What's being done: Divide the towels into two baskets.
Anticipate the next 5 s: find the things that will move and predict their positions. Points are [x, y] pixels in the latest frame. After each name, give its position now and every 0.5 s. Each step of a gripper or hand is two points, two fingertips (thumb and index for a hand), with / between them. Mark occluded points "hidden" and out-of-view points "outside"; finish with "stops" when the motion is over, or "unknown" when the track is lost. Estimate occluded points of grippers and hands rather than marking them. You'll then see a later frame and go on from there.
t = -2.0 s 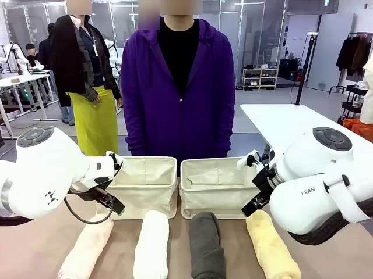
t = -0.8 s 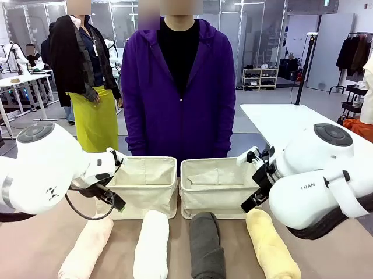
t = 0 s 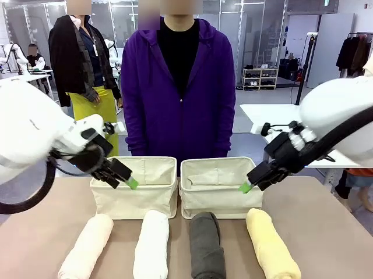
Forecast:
hand on the left: outside outside outside outside outside [156, 139]/[153, 148] [143, 155]/[137, 166] [147, 155]/[142, 166] [141, 154]/[135, 167] [136, 155]/[131, 168] [135, 155]/[131, 168]
robot's left gripper: [136, 186]/[119, 185] [87, 161]/[88, 176] [5, 152]/[14, 173] outside outside outside outside outside outside [28, 155]/[17, 174] [64, 185]/[45, 195]
robot's right gripper: [259, 189]/[242, 190] [286, 175]/[285, 158] outside outside stops

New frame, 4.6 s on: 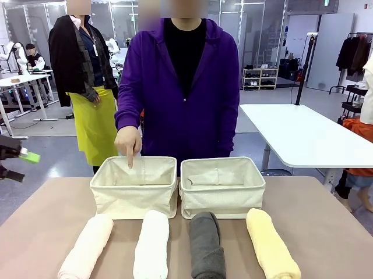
rolled pink towel: [87, 248] [87, 248] [87, 248] [87, 248] [87, 248] [88, 248] [87, 248] [87, 245] [87, 229] [98, 193] [116, 165]
robot's left gripper: [37, 160]/[24, 177] [69, 192]/[49, 201] [82, 218]/[59, 221] [94, 230]/[68, 233] [103, 242]/[77, 246] [103, 249]/[90, 251] [101, 248]/[90, 250] [101, 248]/[90, 250] [101, 241]/[93, 239] [106, 199]/[104, 190] [128, 175]/[128, 166]

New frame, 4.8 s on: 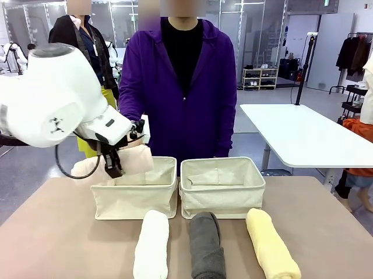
rolled pink towel: [113, 164] [121, 165] [128, 166] [134, 169] [138, 175] [142, 181] [144, 184] stops
robot's left gripper: [122, 175]/[122, 165] [128, 174]/[128, 165] [136, 170]/[139, 161] [139, 176]/[141, 168] [146, 185]/[149, 172] [147, 183]/[151, 168] [148, 185]/[151, 167] [147, 185]/[151, 167] [149, 183]/[152, 165] [152, 170]/[152, 153] [152, 170]/[152, 153]

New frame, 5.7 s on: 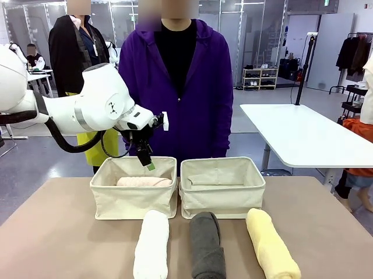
hand on the left: outside outside outside outside outside outside [167, 169]/[161, 179] [167, 169]/[161, 179] [161, 169]/[156, 178] [150, 169]/[146, 179] outside
hand on the right: outside outside outside outside outside [214, 138]/[216, 148] [221, 153]/[228, 167] [221, 151]/[228, 166] [220, 151]/[227, 164] [216, 152]/[224, 166] [214, 152]/[222, 167]
robot's left gripper: [152, 169]/[151, 153] [127, 165]/[121, 159] [44, 136]/[54, 148] outside outside stops
robot's right gripper: outside outside outside outside outside outside outside outside outside/[372, 173] [318, 213]/[298, 200] [297, 221]/[271, 212]

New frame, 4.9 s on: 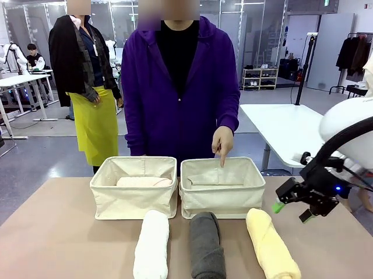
rolled yellow towel: [272, 246] [272, 246] [272, 247] [272, 247] [274, 243] [286, 227] [286, 226] [276, 208] [251, 193] [226, 179] [216, 175]
robot's right gripper: [300, 221]/[275, 211] [287, 227]/[260, 220] [279, 238]/[251, 233] [271, 245]/[255, 244] [269, 241]/[258, 242] [273, 221]/[268, 229] [275, 224]/[270, 232] [266, 194]/[263, 204] [220, 163]/[222, 172] [211, 164]/[213, 172] [209, 168]/[213, 182]

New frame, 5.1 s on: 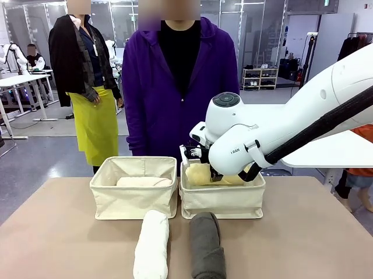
rolled yellow towel: [216, 176] [213, 184] stops
hand on the right: outside outside outside outside outside [217, 167]/[221, 176] [217, 159]/[221, 169] [217, 150]/[220, 160] [217, 141]/[220, 151] [222, 151]/[228, 164] [221, 151]/[228, 165]
robot's right gripper: [209, 166]/[213, 183] [209, 161]/[214, 181] [209, 162]/[214, 181] [209, 162]/[214, 181] [213, 156]/[216, 176] [244, 153]/[240, 168] [299, 178]/[301, 177] outside outside stops

